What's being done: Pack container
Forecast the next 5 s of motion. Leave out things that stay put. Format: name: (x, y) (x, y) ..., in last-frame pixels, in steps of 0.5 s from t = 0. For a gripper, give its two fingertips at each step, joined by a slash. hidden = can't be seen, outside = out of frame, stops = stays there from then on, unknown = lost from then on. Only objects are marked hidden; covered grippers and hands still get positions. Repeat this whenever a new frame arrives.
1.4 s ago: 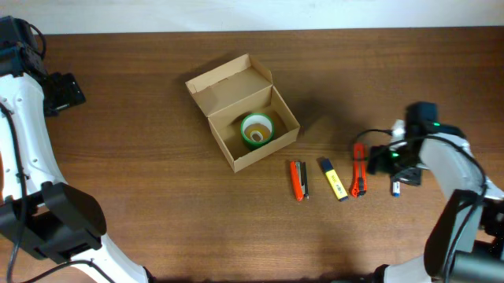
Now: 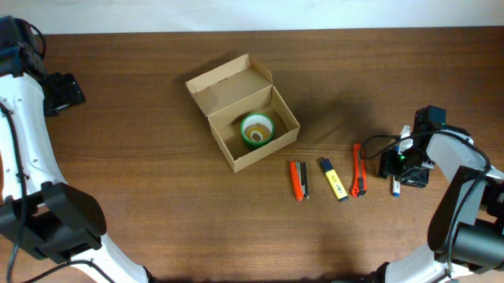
blue and white marker: (397, 170) (399, 156) (402, 143) (404, 130) (348, 118) (292, 107) (266, 108) (264, 114) (262, 121) (262, 130) (261, 138)
open cardboard box: (243, 112) (243, 112) (243, 112) (243, 112) (243, 112) (243, 112) (243, 112) (243, 112) (245, 114) (249, 116) (252, 119)
robot's right gripper: (380, 176)/(403, 182) (389, 175)/(406, 177) (397, 175)/(398, 175) (403, 131)/(403, 132) (344, 75)/(344, 74) (278, 106)/(278, 105) (270, 111)/(270, 111) (265, 113)/(265, 113) (262, 121)/(262, 121) (263, 136)/(263, 135) (256, 141)/(263, 111)

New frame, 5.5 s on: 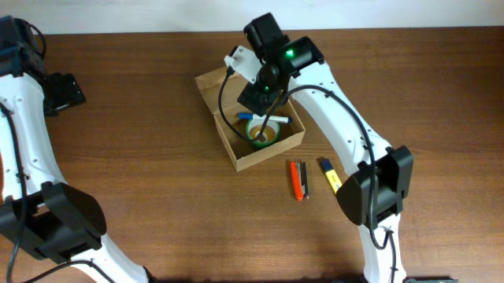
orange utility knife: hidden (359, 170) (359, 170) (359, 170) (359, 170) (359, 170) (359, 170) (360, 160) (361, 135) (362, 111) (317, 96)
robot's right gripper: (248, 104)/(267, 74) (280, 76)/(302, 58) (372, 95)/(404, 94) (350, 160)/(379, 163) (359, 169)/(385, 175) (354, 171)/(378, 176) (348, 171)/(372, 171) (352, 174)/(366, 174) (359, 173)/(361, 173) (367, 129)/(369, 129) (321, 73)/(323, 71)

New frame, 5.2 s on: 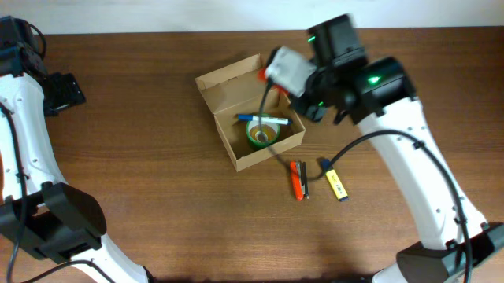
orange utility knife: (287, 94) (265, 118) (265, 126) (263, 131) (260, 128) stops
robot's right gripper: (289, 95)/(290, 93) (267, 119)/(267, 117) (264, 120)/(264, 118) (265, 129)/(264, 124) (264, 123)/(266, 101) (272, 89)/(289, 70) (336, 99)/(359, 93) (338, 173)/(363, 171) (331, 184)/(359, 178) (329, 191)/(352, 180) (330, 189)/(350, 180)

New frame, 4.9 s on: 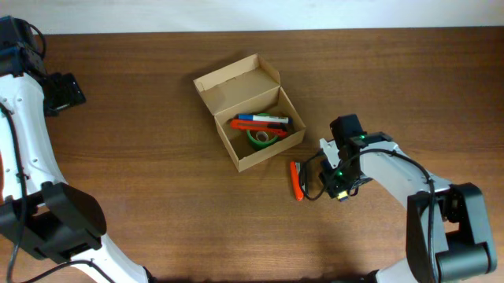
yellow highlighter: (334, 179) (337, 178) (340, 171) (329, 157) (302, 141) (275, 124) (267, 121) (263, 123) (260, 137) (264, 138) (265, 138)
robot's right gripper: (330, 190)/(351, 180) (338, 181)/(346, 177) (342, 178)/(344, 178) (344, 137)/(346, 136) (341, 81)/(343, 79) (281, 118)/(281, 116) (277, 121)/(277, 119) (269, 122)/(268, 120) (269, 135)/(268, 133) (263, 139)/(265, 115) (261, 114)/(275, 88)

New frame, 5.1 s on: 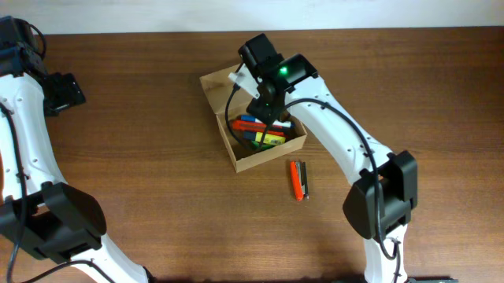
orange and black stapler: (299, 180) (299, 180) (299, 180) (299, 180) (299, 180) (299, 180) (301, 180) (303, 180) (307, 179) (325, 162) (332, 105)
robot's right gripper: (264, 111)/(280, 89) (345, 72)/(377, 66) (329, 157)/(355, 157) (290, 185)/(316, 181) (289, 185)/(315, 181) (293, 190)/(317, 187) (292, 185)/(316, 181) (302, 183)/(306, 182) (303, 182)/(306, 181) (324, 175)/(328, 174) (332, 96)/(337, 95)

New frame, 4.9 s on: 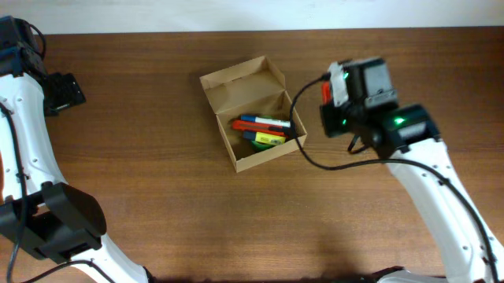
orange and black stapler: (332, 107) (318, 104) (276, 126) hidden hidden hidden hidden (233, 145) stops
robot's left gripper: (29, 119)/(73, 102) (29, 119)/(73, 103) (29, 119)/(73, 103) (29, 119)/(73, 102) (29, 119)/(73, 103) (29, 119)/(73, 102) (29, 119)/(73, 102) (29, 119)/(73, 102) (25, 108)/(68, 91) (97, 79)/(97, 79) (124, 77)/(124, 77)
robot's right gripper: (330, 107)/(334, 106) (317, 98)/(319, 95) (277, 119)/(277, 115) (275, 122)/(274, 118) (269, 132)/(269, 128) (264, 135)/(263, 117) (263, 118)/(268, 96) (301, 86)/(323, 71) (343, 90)/(366, 89) (364, 86)/(364, 86) (352, 91)/(352, 91)

